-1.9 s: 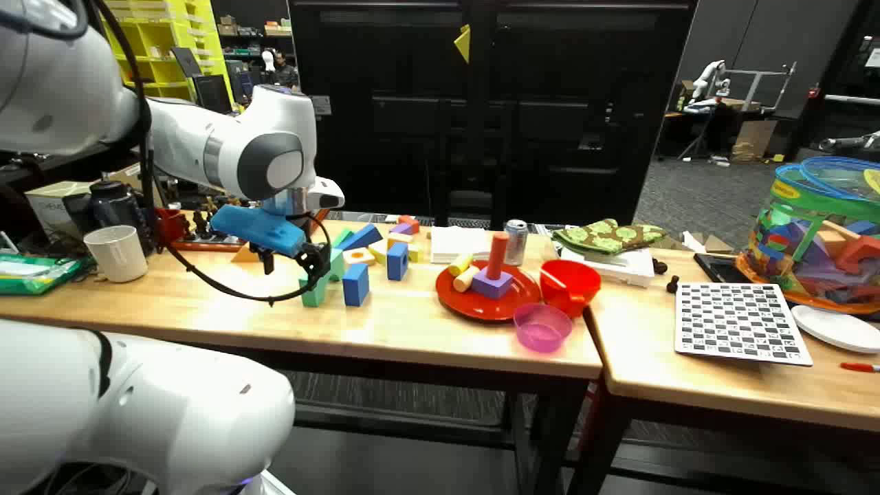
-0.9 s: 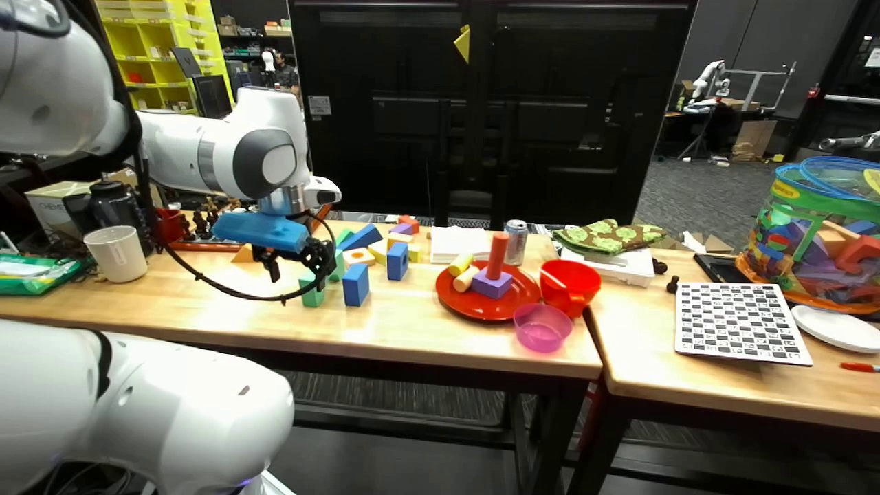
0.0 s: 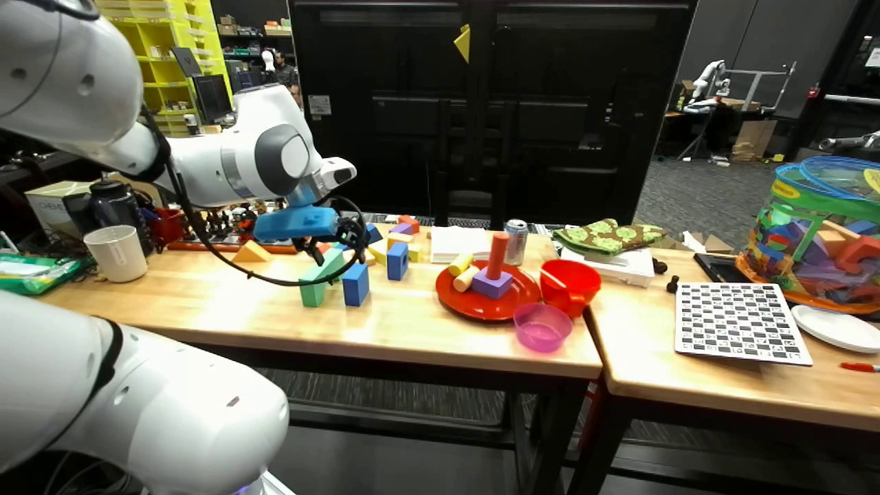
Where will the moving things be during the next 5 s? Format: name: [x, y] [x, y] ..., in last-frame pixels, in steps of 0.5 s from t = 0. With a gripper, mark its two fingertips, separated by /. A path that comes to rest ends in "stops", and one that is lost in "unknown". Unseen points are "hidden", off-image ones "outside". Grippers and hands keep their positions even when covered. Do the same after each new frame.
blue rectangular block: [356, 285] [356, 285] [357, 285] [357, 285] [355, 283] [338, 272] [322, 261] [315, 249] [307, 244] stops
gripper: [362, 263]/[324, 265] [365, 266]/[328, 267] [368, 275]/[334, 276] [369, 283]/[343, 283] [366, 283]/[351, 283] [354, 275]/[339, 275] [330, 256]/[315, 259] [325, 247]/[309, 249] [317, 243]/[301, 244] stops

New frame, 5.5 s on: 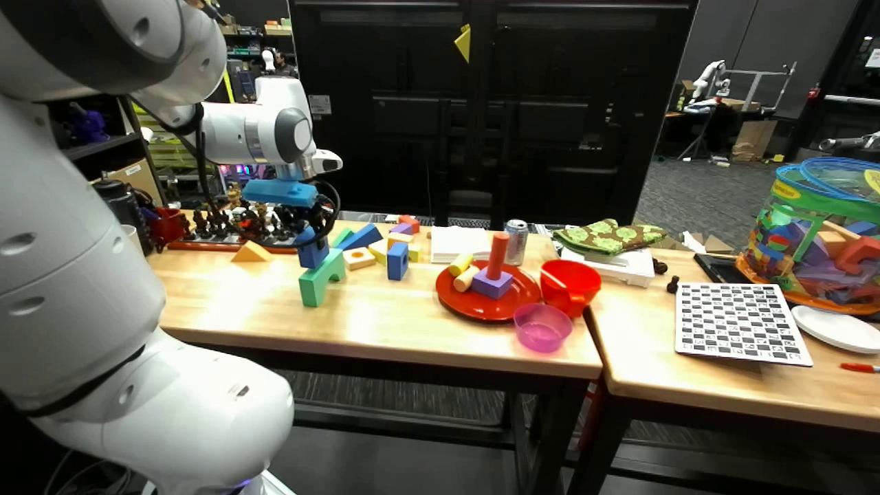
gripper: [321, 249]/[306, 247] [321, 251]/[307, 249] [322, 252]/[307, 249] [322, 252]/[307, 250] [327, 252]/[301, 248] [330, 249]/[296, 243] [326, 231]/[291, 226] [344, 220]/[311, 213] [380, 230]/[350, 218] [400, 239]/[371, 227] [405, 242]/[374, 237]

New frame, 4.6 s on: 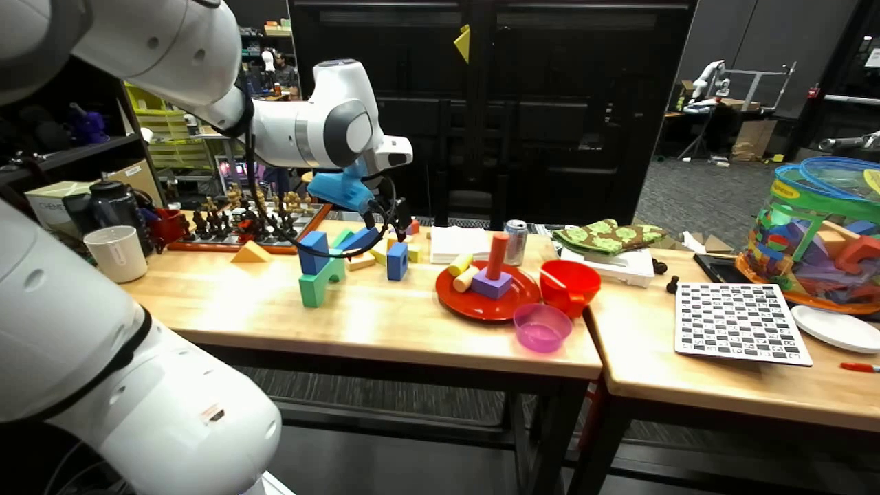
gripper: [401, 241]/[373, 229] [404, 242]/[374, 238] [404, 242]/[373, 238] [412, 240]/[379, 238] [414, 237]/[381, 235] [407, 245]/[375, 242] [411, 254]/[379, 251] [412, 255]/[380, 252] [411, 256]/[383, 253] [404, 256]/[391, 255] [403, 253]/[389, 251]

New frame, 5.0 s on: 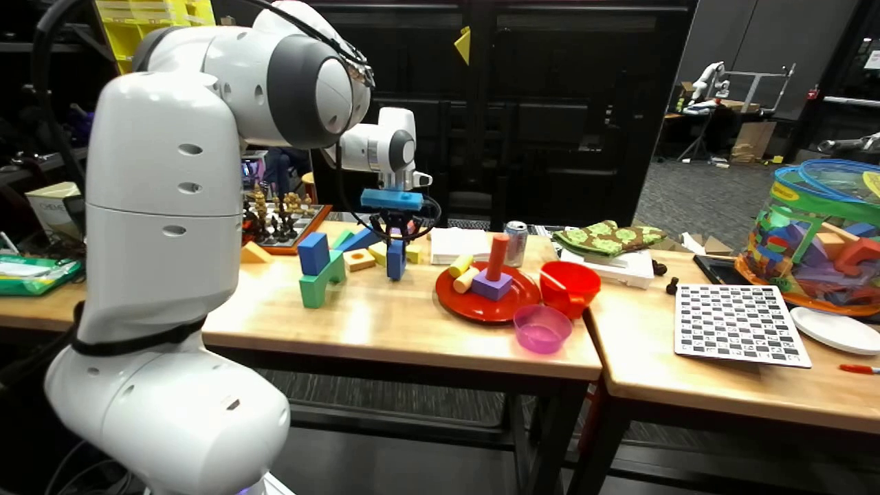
blue block with hole: [396, 260] [382, 234] [359, 224] [337, 213] [320, 209] [315, 211] [309, 214] [304, 216] stops
gripper: [403, 253]/[389, 251] [389, 229]/[376, 229] [364, 216]/[349, 217] [343, 207]/[328, 208] [326, 203]/[310, 205] [305, 195]/[288, 197] [306, 198]/[289, 198] [312, 211]/[295, 210] stops

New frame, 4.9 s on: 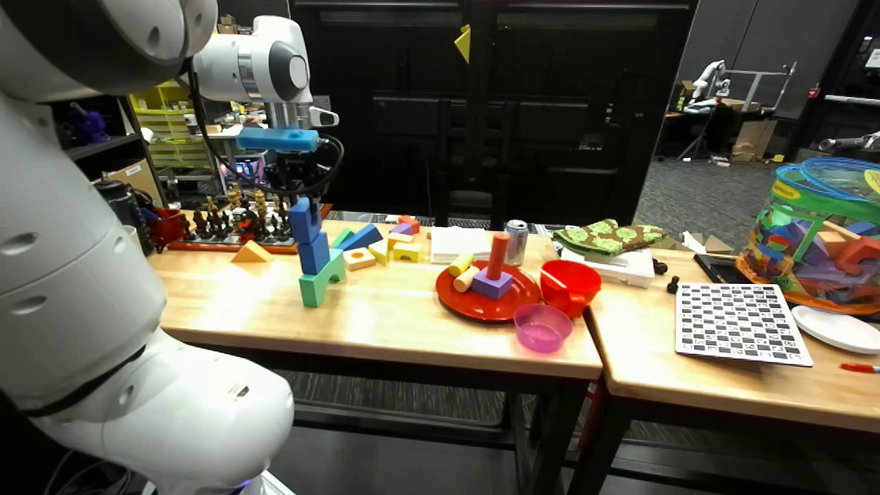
gripper: [313, 214]/[297, 213] [319, 215]/[290, 213] [322, 211]/[284, 208] [315, 191]/[275, 190] [306, 182]/[264, 189] [300, 184]/[258, 197] [293, 192]/[253, 207] [283, 192]/[246, 209] [283, 191]/[251, 208] [282, 194]/[255, 210] [285, 209]/[259, 222]

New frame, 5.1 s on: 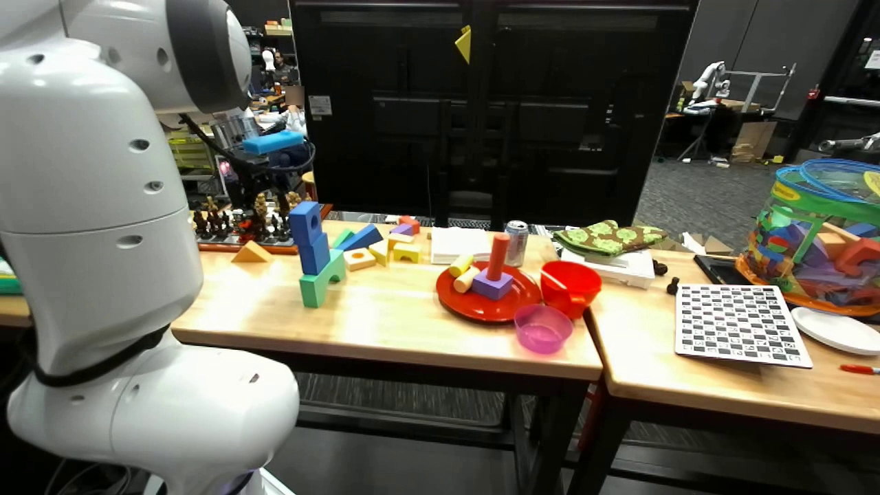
gripper: [286, 211]/[260, 224] [291, 224]/[267, 237] [292, 226]/[269, 239] [289, 222]/[268, 235] [290, 214]/[268, 228] [290, 213]/[266, 227] [289, 210]/[264, 225] [296, 209]/[273, 223] [303, 214]/[281, 228] [299, 220]/[278, 234] [291, 233]/[270, 246]

